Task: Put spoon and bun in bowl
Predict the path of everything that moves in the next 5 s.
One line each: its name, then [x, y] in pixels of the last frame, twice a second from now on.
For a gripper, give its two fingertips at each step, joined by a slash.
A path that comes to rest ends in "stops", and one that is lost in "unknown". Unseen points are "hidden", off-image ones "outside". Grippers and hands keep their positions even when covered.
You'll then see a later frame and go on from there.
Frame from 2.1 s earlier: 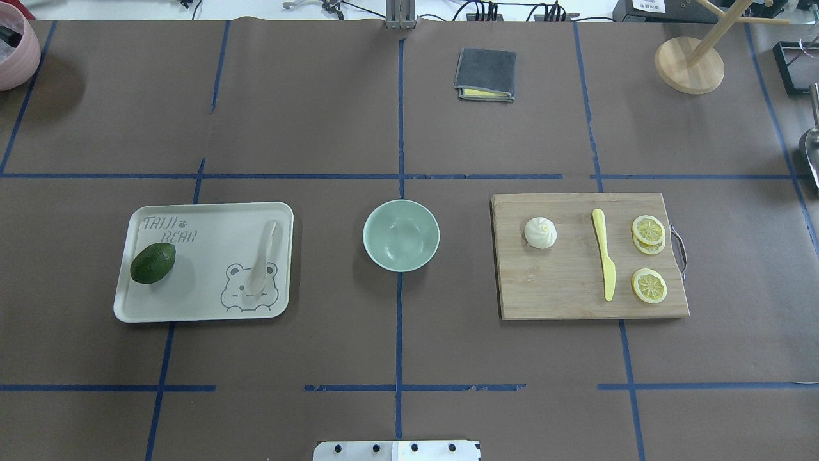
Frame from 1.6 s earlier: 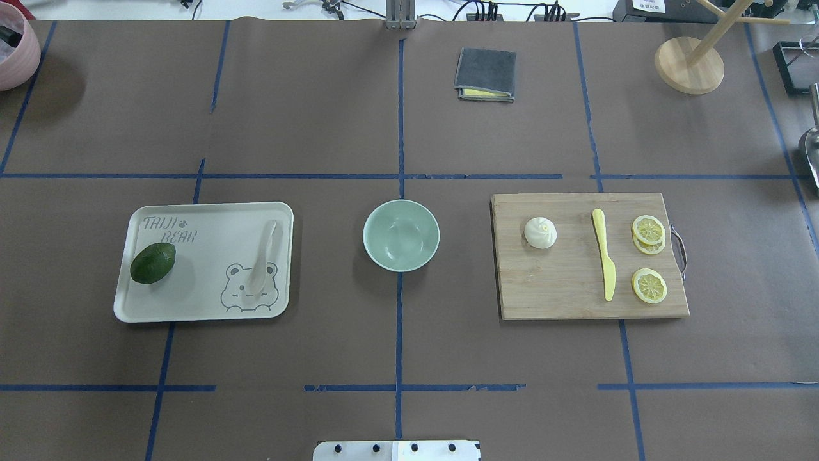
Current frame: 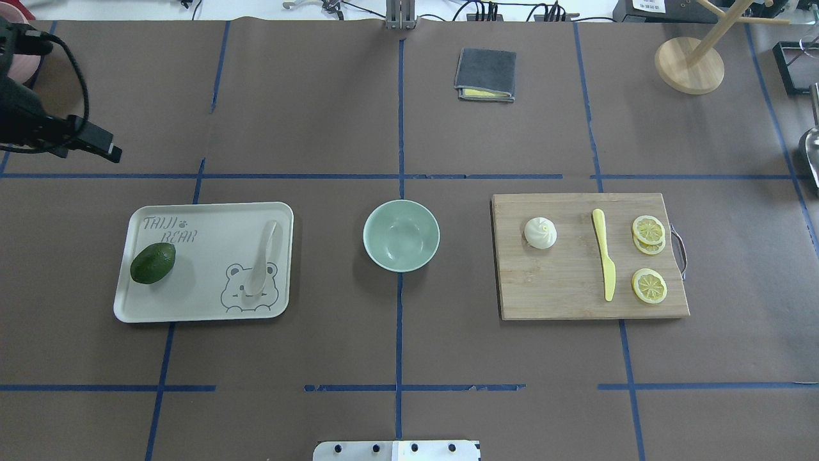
white ceramic spoon: [262, 261] [262, 261] [262, 261] [262, 261] [262, 261] [262, 261] [262, 263] [260, 264] [255, 251] [243, 232] [260, 223]
robot's left gripper: [68, 153]/[117, 158] [166, 185]/[215, 187] [205, 212]/[251, 213] [231, 236]/[274, 237] [240, 242]/[278, 244] [248, 248]/[279, 249] [254, 251]/[277, 252] [264, 251]/[271, 252] [261, 240]/[265, 240] [254, 206]/[258, 206] [268, 195]/[272, 194]
robot's right gripper: outside outside [791, 157]/outside [745, 160]/[791, 165] [722, 156]/[768, 162] [713, 159]/[759, 164] [698, 165]/[745, 170] [690, 168]/[737, 173] [650, 173]/[699, 179] [588, 200]/[637, 205] [535, 227]/[582, 230]

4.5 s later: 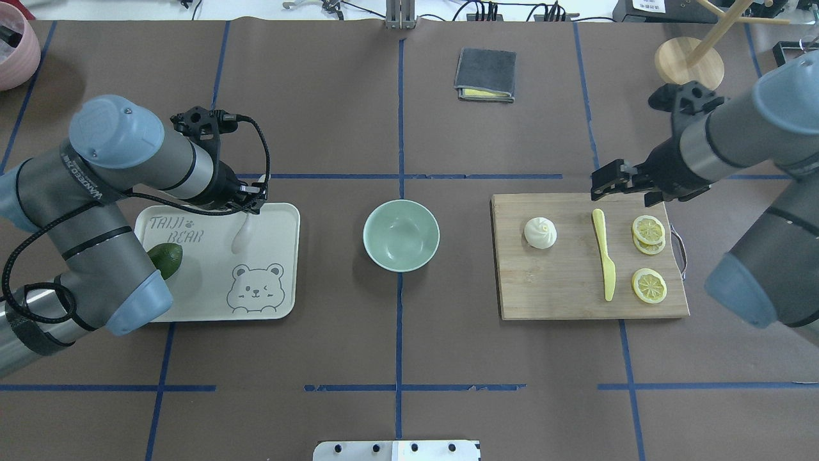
white ceramic spoon: [243, 230] [261, 222] [279, 214] [298, 210] [345, 209] [377, 208] [391, 218] [398, 226] stops
white bun: [540, 233] [540, 233] [540, 233] [540, 234] [546, 218] [549, 202] [547, 194] [537, 188] [508, 186] [447, 203] [419, 215]
robot's left gripper: [256, 205]/[259, 204] [270, 194]/[273, 193] [282, 189]/[286, 188] [298, 186]/[301, 185] [344, 189]/[347, 187] [376, 185]/[379, 183] [391, 201]/[394, 199] [388, 211]/[405, 201] [347, 195]/[389, 173] [258, 160]/[309, 145] [165, 110]/[221, 102]
robot's right gripper: [583, 203]/[631, 208] [532, 228]/[578, 231] [524, 233]/[566, 235] [536, 235]/[547, 235] [540, 221]/[547, 221] [549, 200]/[553, 201] [545, 191]/[550, 191] [542, 189]/[547, 189] [509, 183]/[514, 183] [445, 202]/[450, 203] [405, 214]/[410, 214]

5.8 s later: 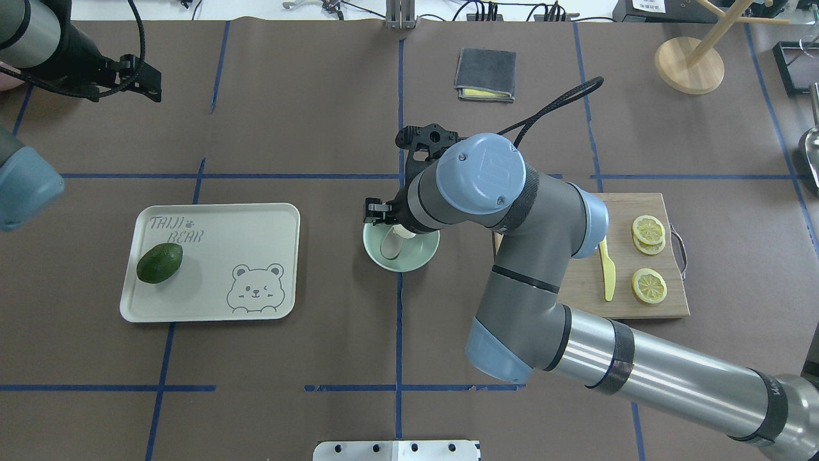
white bun: [406, 227] [414, 242] [417, 248] stops
robot's left gripper: [98, 96]/[156, 97] [97, 96]/[154, 98] [85, 89]/[144, 91] [27, 82]/[87, 89] outside outside outside outside outside outside outside
robot's right gripper: [374, 218]/[411, 221] [359, 217]/[399, 220] [356, 212]/[407, 217] [417, 192]/[471, 193] [514, 178]/[570, 172] [624, 159]/[679, 148] [772, 162]/outside outside outside stops

